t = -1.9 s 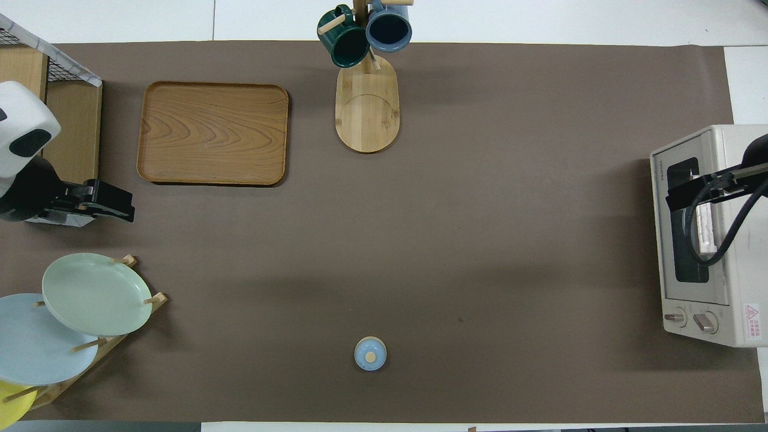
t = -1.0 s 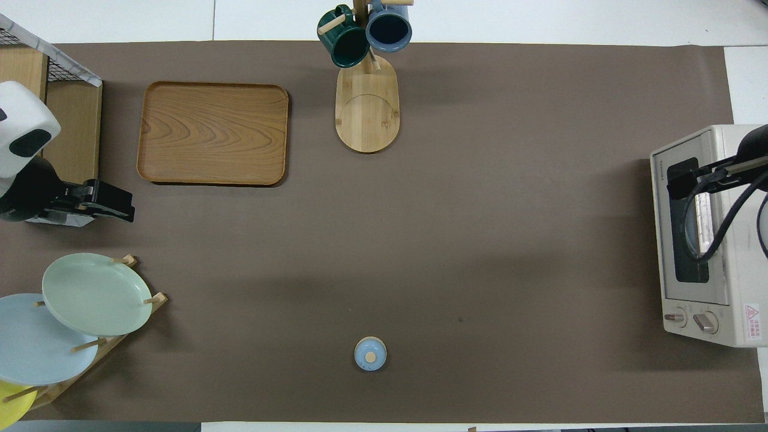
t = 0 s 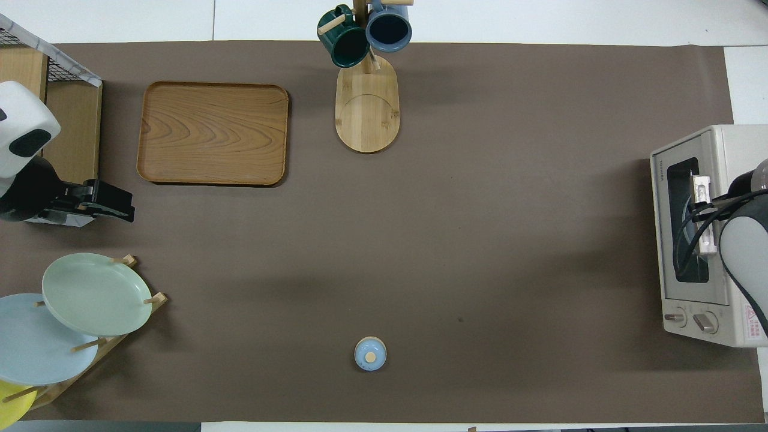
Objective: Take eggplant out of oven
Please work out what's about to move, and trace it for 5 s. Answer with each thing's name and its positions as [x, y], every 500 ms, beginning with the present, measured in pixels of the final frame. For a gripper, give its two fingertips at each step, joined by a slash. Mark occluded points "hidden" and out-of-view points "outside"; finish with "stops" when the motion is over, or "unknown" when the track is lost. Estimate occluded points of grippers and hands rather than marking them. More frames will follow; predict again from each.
toaster oven door: [690, 218] [685, 218] [650, 220] [628, 223] [622, 226] stops
light blue plate: hidden hidden hidden hidden hidden hidden [676, 216] [666, 213] [627, 209] [507, 228] [383, 237]
dark purple eggplant: hidden hidden hidden hidden hidden hidden hidden hidden hidden [503, 229] [396, 236]
robot's left gripper: [126, 212]/[63, 214] [126, 212]/[63, 214] [126, 212]/[63, 214] [126, 212]/[63, 214] [126, 212]/[62, 214] [125, 212]/[61, 214] [125, 211]/[61, 213] [125, 209]/[61, 211] [124, 203]/[61, 205] [116, 199]/[52, 203] [114, 196]/[50, 200]
robot's right gripper: [701, 215]/[700, 216] [693, 219]/[693, 219] [626, 218]/[626, 218] [585, 213]/[585, 213] [577, 214]/[577, 214] [593, 216]/[584, 217] [640, 221]/[611, 225] [623, 228]/[619, 229] [585, 229]/[583, 230] [456, 253]/[455, 254] [338, 252]/[337, 252]

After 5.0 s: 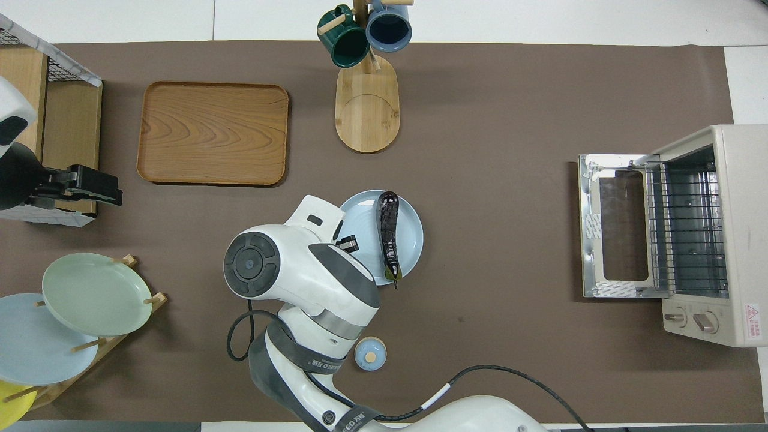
toaster oven door: [622, 226] [622, 226] [622, 226] [622, 226] [622, 226] [622, 226] [622, 226] [634, 222] [671, 218] [690, 218] [690, 218]
light blue plate: [377, 238] [362, 241] [355, 242] stops
dark purple eggplant: [390, 236] [368, 241] [354, 244] [352, 245] [352, 245] [352, 245] [350, 245] [317, 217] [216, 153] [205, 132] [214, 130]
robot's left gripper: [114, 196]/[50, 200] [114, 194]/[50, 198] [115, 191]/[52, 194] [223, 196]/[166, 200] [345, 205]/[299, 212] [373, 236]/[332, 241] [363, 240]/[344, 242] [327, 210]/[314, 212] [218, 152]/[205, 155] [218, 124]/[207, 127] [223, 120]/[198, 124]
robot's right gripper: [335, 252]/[334, 252] [314, 254]/[311, 255] [348, 222]/[328, 225] [482, 209]/[482, 209] [554, 222]/[554, 223] [569, 228]/[569, 228] [574, 228]/[574, 228] [603, 219]/[603, 219] [665, 215]/[664, 215] [696, 223]/[695, 224] [706, 202]/[692, 209]

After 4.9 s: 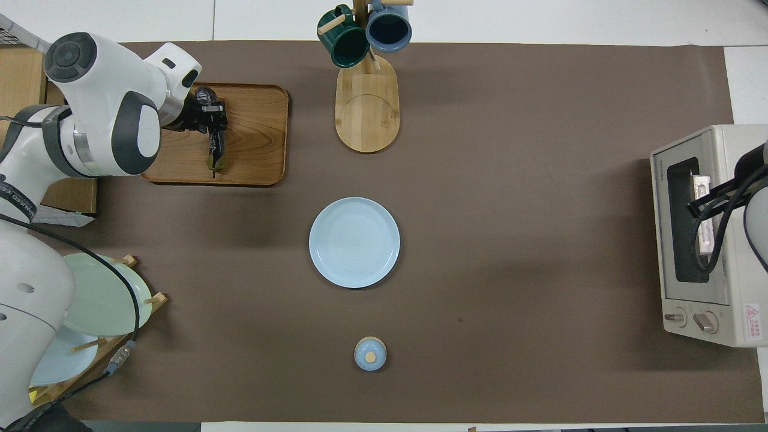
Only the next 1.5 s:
robot's left gripper: [222, 123]/[204, 125] [204, 106]/[159, 114] [127, 142]/[65, 150] [133, 201]/[70, 208]
robot's right gripper: [706, 205]/[695, 210] [714, 195]/[666, 209] [717, 192]/[658, 207] [724, 193]/[665, 206]

